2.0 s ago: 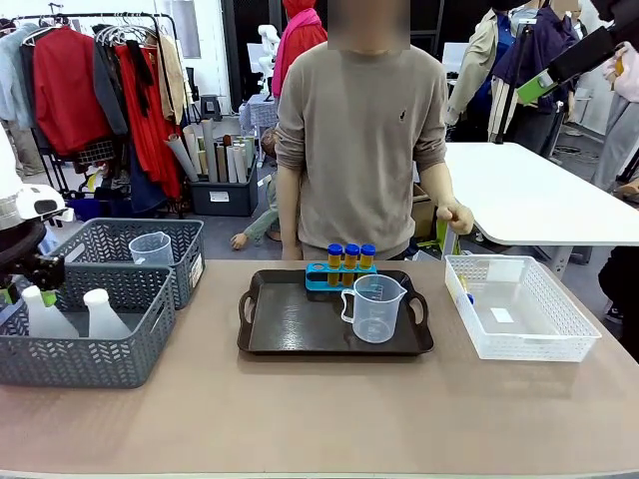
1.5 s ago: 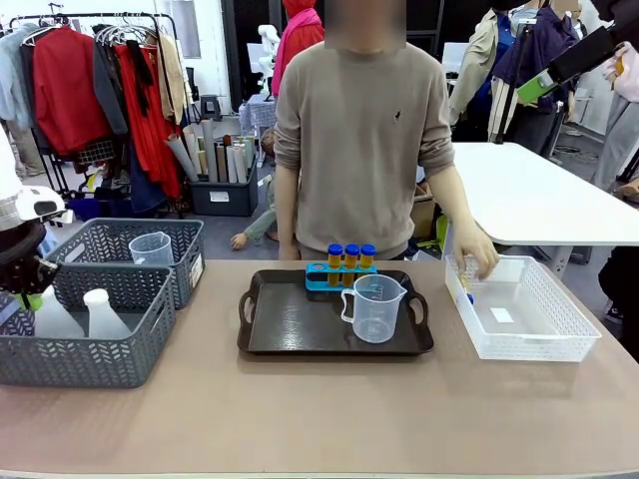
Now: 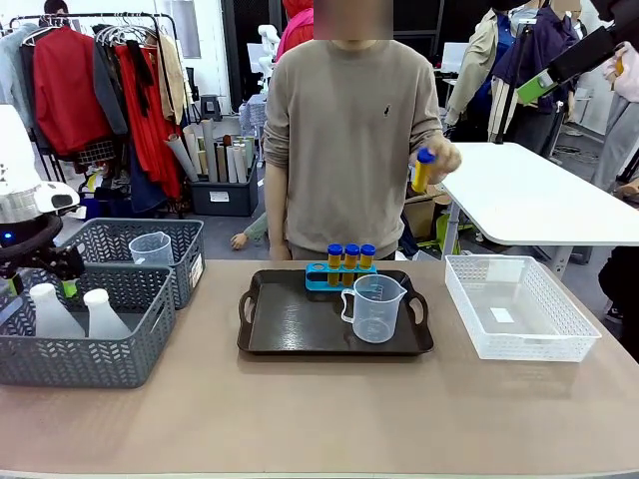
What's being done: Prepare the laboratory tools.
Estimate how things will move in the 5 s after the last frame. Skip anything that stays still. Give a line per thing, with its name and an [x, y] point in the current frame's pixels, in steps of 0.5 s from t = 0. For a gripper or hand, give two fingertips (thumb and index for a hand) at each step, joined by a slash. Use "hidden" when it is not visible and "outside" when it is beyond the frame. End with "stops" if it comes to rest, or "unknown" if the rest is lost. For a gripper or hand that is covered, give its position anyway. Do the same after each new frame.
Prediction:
white conical flask: [55, 317] [55, 317] [56, 316] [51, 309] [42, 271] [44, 218] [50, 200] [56, 197] [90, 175] [136, 161] [150, 158]
yellow test tube with blue cap: [422, 171] [369, 121] [345, 66] [342, 22] hidden hidden hidden hidden [321, 40] [316, 95] [313, 174]
hand on the right: [415, 166]/[429, 153] [363, 111]/[377, 98] [337, 57]/[354, 53] [334, 17]/[351, 15] outside outside outside outside [315, 26]/[329, 21] [315, 81]/[318, 69] [316, 165]/[307, 152]
robot's left gripper: [66, 296]/[20, 294] [66, 297]/[20, 295] [57, 302]/[32, 301] [53, 300]/[32, 300] [37, 252]/[14, 251] [46, 185]/[22, 182] [49, 169]/[25, 166] [50, 171]/[27, 168] [88, 140]/[66, 136] [141, 129]/[122, 124] [156, 133]/[138, 128]

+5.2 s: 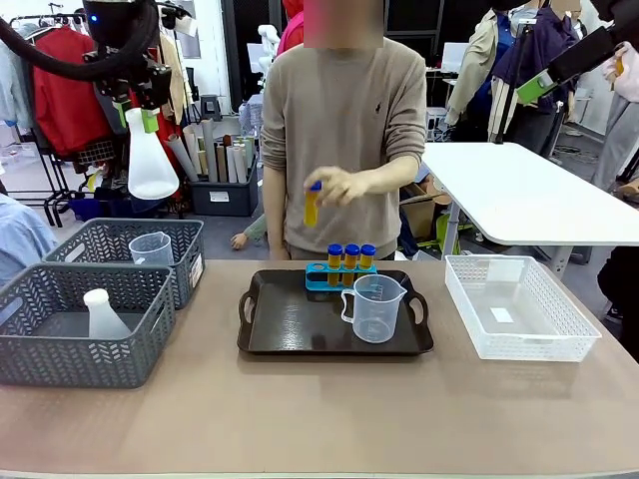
white conical flask: [149, 158] [154, 162] [197, 178] [240, 196] [268, 209] [275, 223] [288, 254] [301, 286] [308, 298] stops
yellow test tube with blue cap: [313, 203] [318, 251] [318, 260] stops
hand on the right: [316, 197]/[306, 186] [323, 235]/[310, 234] [337, 227]/[324, 225] [373, 236]/[369, 236] [414, 257]/[425, 259] [412, 259]/[423, 261] [409, 257]/[417, 262] [402, 252]/[404, 260] outside outside outside
robot's left gripper: [151, 131]/[133, 126] [155, 135]/[137, 130] [199, 155]/[182, 149] [249, 175]/[234, 170] [274, 191]/[260, 185] [276, 195]/[263, 189] [295, 243]/[283, 237] [305, 269]/[294, 263] [312, 281]/[302, 274] [314, 279]/[301, 271] [313, 259]/[289, 247]

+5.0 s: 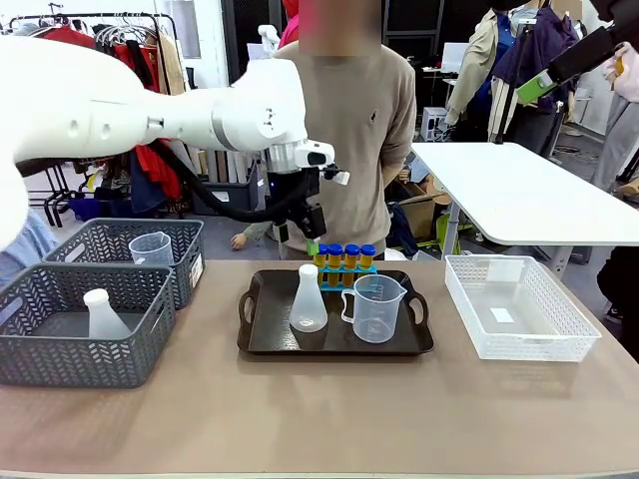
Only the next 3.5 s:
robot's left gripper: [313, 259]/[289, 247] [299, 226]/[270, 216] [292, 209]/[262, 199] [293, 211]/[264, 201] [294, 205]/[264, 194] [280, 144]/[248, 138] [273, 120]/[243, 114] [279, 125]/[251, 120]

